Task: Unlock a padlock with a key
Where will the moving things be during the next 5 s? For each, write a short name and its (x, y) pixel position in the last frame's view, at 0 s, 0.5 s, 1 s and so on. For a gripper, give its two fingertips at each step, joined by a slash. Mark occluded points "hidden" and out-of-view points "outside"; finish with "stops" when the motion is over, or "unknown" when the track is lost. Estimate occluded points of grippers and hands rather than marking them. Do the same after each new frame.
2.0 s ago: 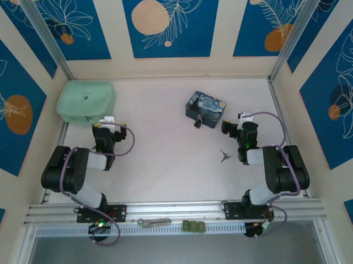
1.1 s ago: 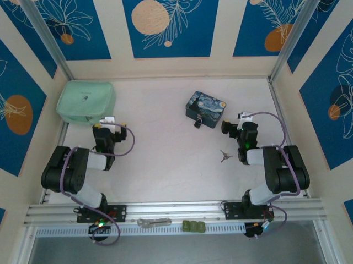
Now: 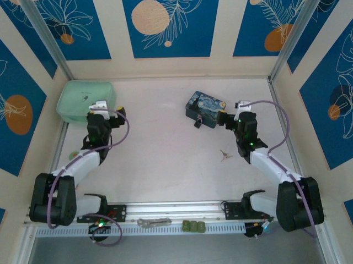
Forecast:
bunch of small keys: (226, 156) (226, 156) (226, 156) (226, 156) (224, 157) hidden (199, 148) (193, 155) stops
left gripper: (92, 110)/(120, 107) (138, 118)/(161, 125) (142, 117)/(165, 122) (142, 116)/(164, 120) (140, 117)/(162, 118) (140, 118)/(161, 117) (154, 125)/(175, 125) (151, 124)/(171, 123) stops
right gripper: (221, 111)/(248, 113) (218, 147)/(236, 151) (219, 153)/(234, 157) (219, 157)/(231, 159) (222, 156)/(226, 157) (215, 145)/(218, 146) (199, 147)/(201, 148) (192, 154)/(196, 156) (190, 156)/(199, 155) stops

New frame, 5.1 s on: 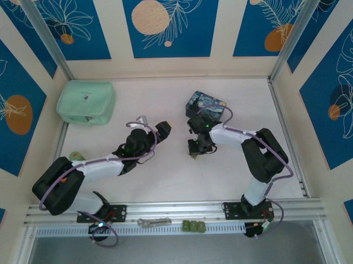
bunch of small keys: (194, 156) (194, 156) (194, 156) (194, 156) (193, 156) (193, 155) (192, 150) (190, 142) (189, 135) (187, 137) (186, 138)
left gripper: (149, 124)/(169, 123) (153, 125)/(173, 124) (153, 125)/(173, 124) (151, 124)/(172, 123) (150, 124)/(170, 122) (149, 123)/(168, 122) (154, 128)/(170, 123) (163, 135)/(174, 124) (172, 142)/(179, 125) (173, 136)/(180, 123) (178, 132)/(183, 124)
right gripper: (191, 155)/(197, 152) (191, 156)/(198, 153) (190, 160)/(201, 156) (190, 159)/(200, 155) (191, 157)/(197, 154) (191, 155)/(195, 154) (191, 149)/(193, 148) (191, 140)/(192, 138) (190, 131)/(191, 129) (187, 133)/(187, 130) (184, 133)/(184, 130)

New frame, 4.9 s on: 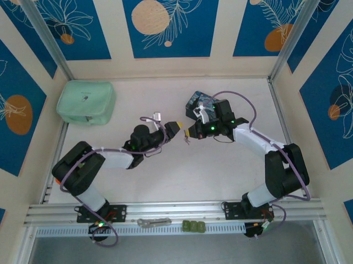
bunch of small keys: (186, 138) (185, 137) (185, 136) (184, 135) (183, 133) (185, 132) (184, 132) (183, 131) (187, 130) (198, 131) (209, 131)
left gripper: (176, 132)/(183, 123) (184, 131)/(186, 128) (185, 129)/(186, 127) (185, 129)/(186, 127) (183, 126)/(183, 124) (183, 124)/(183, 121) (183, 123)/(184, 121) (182, 124)/(183, 120) (183, 126)/(185, 119) (188, 126)/(191, 119) (193, 127)/(197, 118)
right gripper: (185, 133)/(185, 130) (184, 132)/(184, 130) (184, 132)/(184, 129) (184, 132)/(184, 129) (186, 133)/(186, 130) (185, 131)/(184, 128) (184, 130)/(183, 128) (184, 130)/(184, 128) (188, 129)/(188, 127) (198, 130)/(198, 128) (208, 130)/(208, 128)

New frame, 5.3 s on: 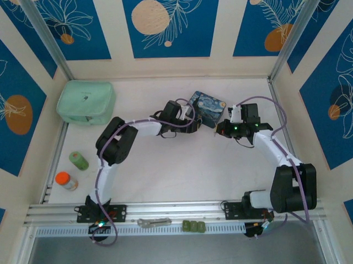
bunch of small keys: (215, 131) (214, 129) (213, 127) (213, 127) (213, 127) (212, 127) (212, 128) (212, 128) (211, 132) (209, 137) (207, 135)
left gripper: (196, 127)/(201, 118) (197, 126)/(201, 119) (197, 125)/(202, 119) (198, 126)/(201, 120) (199, 126)/(201, 120) (199, 126)/(201, 121) (200, 125)/(202, 121) (203, 124)/(203, 120) (203, 124)/(202, 121) (202, 124)/(201, 122) (201, 119)/(200, 117)
right gripper: (215, 130)/(215, 128) (214, 128)/(214, 126) (213, 127)/(213, 124) (213, 127)/(213, 125) (213, 127)/(213, 125) (213, 127)/(213, 125) (212, 128)/(212, 125) (213, 128)/(213, 126) (212, 132)/(212, 130) (210, 137)/(211, 135) (207, 135)/(208, 132)

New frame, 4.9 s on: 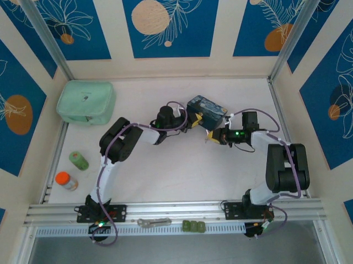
bunch of small keys: (207, 136) (206, 129) (205, 131) (204, 131) (204, 131) (203, 130) (203, 129) (202, 128) (201, 129) (199, 128) (198, 127)
blue Starry Night tin box: (206, 113) (205, 116) (204, 116) (204, 117) (204, 117) (204, 117) (202, 117) (201, 117) (200, 117) (200, 117) (199, 115)
right gripper: (207, 136)/(208, 134) (206, 129)/(207, 128) (205, 131)/(206, 129) (204, 131)/(205, 129) (204, 131)/(205, 129) (204, 131)/(205, 129) (204, 129)/(205, 127) (204, 128)/(205, 126) (202, 130)/(203, 128) (201, 129)/(202, 127) (199, 127)/(200, 125)

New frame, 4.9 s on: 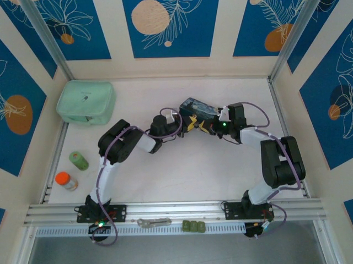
bunch of small keys: (198, 127) (197, 125) (197, 125) (197, 125) (197, 125) (196, 124) (197, 126) (198, 128) (197, 133) (196, 138) (194, 144)
small black padlock: (194, 122) (194, 120) (194, 119) (195, 118) (193, 118) (192, 117) (192, 119) (194, 122) (193, 127) (191, 132) (189, 136)
blue Starry Night tin box: (199, 116) (198, 113) (197, 113) (198, 111) (196, 109) (193, 107) (194, 110) (196, 115) (196, 117) (195, 119) (194, 120)
left gripper: (196, 121)/(195, 119) (195, 119)/(194, 117) (195, 118)/(194, 116) (196, 117)/(195, 115) (195, 116)/(193, 115) (193, 116)/(192, 114) (194, 118)/(192, 116) (195, 122)/(194, 120) (193, 126)/(192, 123) (188, 130)/(188, 126) (184, 134)/(185, 128)
right gripper: (199, 127)/(200, 125) (198, 125)/(199, 123) (198, 124)/(199, 122) (199, 125)/(200, 123) (198, 124)/(199, 122) (196, 123)/(197, 121) (198, 126)/(200, 121) (206, 131)/(207, 121) (208, 132)/(207, 122) (208, 133)/(205, 123) (208, 134)/(204, 124)

